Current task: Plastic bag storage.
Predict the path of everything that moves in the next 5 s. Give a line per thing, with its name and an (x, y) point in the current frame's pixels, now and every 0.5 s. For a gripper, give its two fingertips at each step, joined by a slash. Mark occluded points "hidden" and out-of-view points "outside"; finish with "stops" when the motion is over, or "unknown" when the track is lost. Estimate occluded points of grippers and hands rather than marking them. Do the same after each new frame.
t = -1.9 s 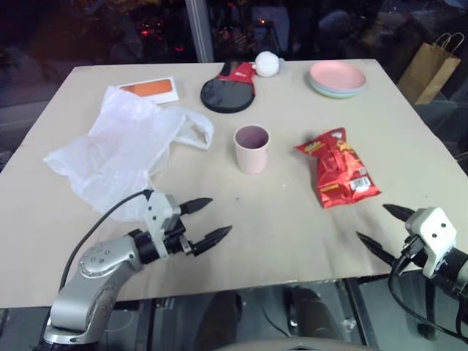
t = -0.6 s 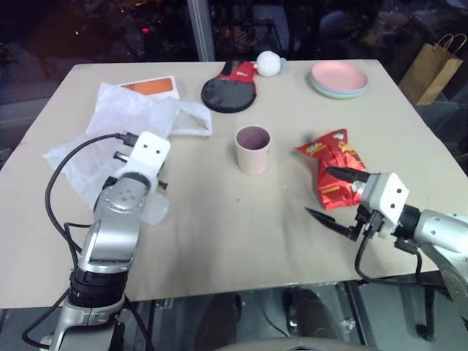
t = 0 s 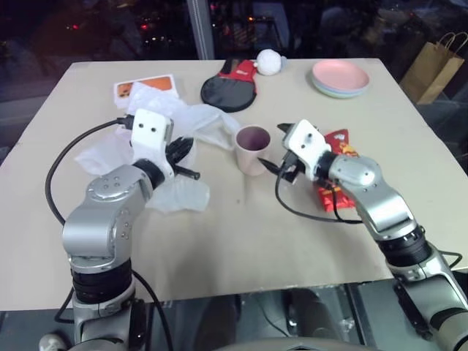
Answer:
white plastic bag: (155, 146) (154, 146) (152, 145) (166, 142) (191, 143) (208, 137) (213, 132) (218, 127) (222, 131) (220, 132) (214, 134)
pink cup: (252, 149) (252, 149) (254, 146) (262, 141) (261, 127) hidden hidden hidden hidden hidden hidden
red snack packet: (339, 169) (339, 169) (339, 169) (339, 169) (339, 169) (339, 169) (339, 169) (339, 169) (339, 169) (334, 167) (312, 160)
left gripper: (186, 137)/(194, 139) (180, 135)/(185, 137) (177, 133)/(182, 135) (189, 128)/(193, 129) (216, 118)/(219, 120) (224, 111)/(227, 114) (220, 113)/(223, 115) (216, 115)/(219, 117) (226, 119)/(230, 121) stops
right gripper: (257, 157)/(277, 126) (244, 162)/(262, 132) (249, 155)/(256, 143) (255, 157)/(258, 151) (242, 145)/(248, 139) (243, 143)/(253, 131) (256, 151)/(273, 130) (268, 159)/(293, 128) (346, 188)/(376, 186) (350, 185)/(359, 183) (337, 176)/(339, 173)

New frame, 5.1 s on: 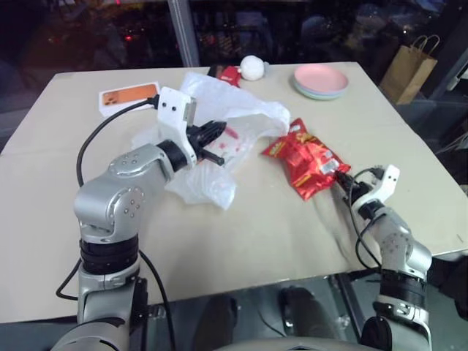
white plastic bag: (212, 135) (214, 135) (214, 134) (212, 132) (211, 130) (214, 130) (199, 126) (195, 130) (195, 130) (193, 132) (191, 133)
red snack packet: (306, 159) (281, 181) (272, 179) (273, 171) (272, 143) (234, 135) (208, 129) (212, 135) (212, 137) (213, 140) (213, 143)
left gripper: (223, 121)/(227, 124) (220, 121)/(223, 124) (219, 123)/(222, 125) (206, 114)/(209, 116) (218, 106)/(221, 108) (225, 102)/(228, 104) (229, 113)/(232, 116) (221, 120)/(224, 122) (221, 125)/(224, 127) (215, 158)/(223, 165) (208, 195)/(223, 206)
right gripper: (334, 174)/(336, 171) (316, 192)/(318, 189) (297, 186)/(299, 183) (306, 172)/(307, 169) (295, 136)/(296, 132) (254, 125)/(255, 122) (222, 134)/(225, 130) (247, 148)/(270, 132) (258, 131)/(273, 120) (266, 128)/(276, 119) (273, 124)/(279, 118)

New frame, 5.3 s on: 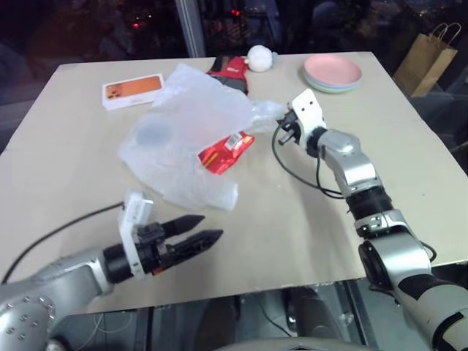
white plastic bag: (190, 135) (192, 130) (194, 128) (209, 129) (215, 132) (215, 132) (216, 129) (215, 129) (211, 120) (208, 112) (205, 85)
red snack packet: (214, 144) (216, 141) (217, 141) (221, 140) (235, 148) (235, 148) (235, 148) (235, 148) (229, 138) (223, 128) hidden
left gripper: (205, 216)/(223, 231) (219, 192)/(244, 185) (212, 172)/(225, 170) (178, 110)/(182, 113) (190, 172)/(194, 173) (222, 208)/(243, 216) (243, 178)/(247, 179) (228, 175)/(233, 177) (185, 131)/(190, 133) (142, 87)/(147, 89) outside
right gripper: (277, 121)/(281, 118) (276, 123)/(280, 119) (279, 125)/(283, 121) (290, 116)/(294, 111) (290, 85)/(293, 83) (287, 93)/(290, 91) (287, 97)/(291, 94) (287, 99)/(291, 97) (287, 92)/(291, 90) (287, 86)/(291, 83) outside

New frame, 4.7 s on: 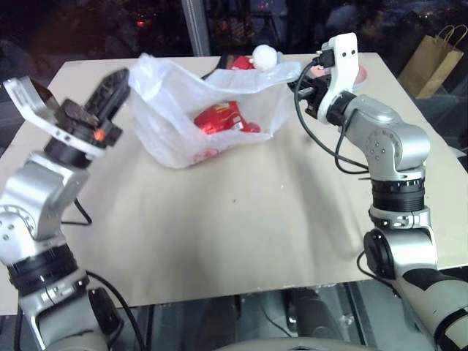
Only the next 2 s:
white plastic bag: (206, 108) (204, 70) (222, 90) (250, 141) (260, 161)
red snack packet: (221, 124) hidden hidden (266, 179) (266, 179)
left gripper: (125, 69)/(129, 71) outside outside (198, 148)/(202, 149) (197, 154)/(201, 156)
right gripper: (287, 83)/(291, 80) outside outside (328, 168)/(333, 168) (328, 174)/(344, 173)

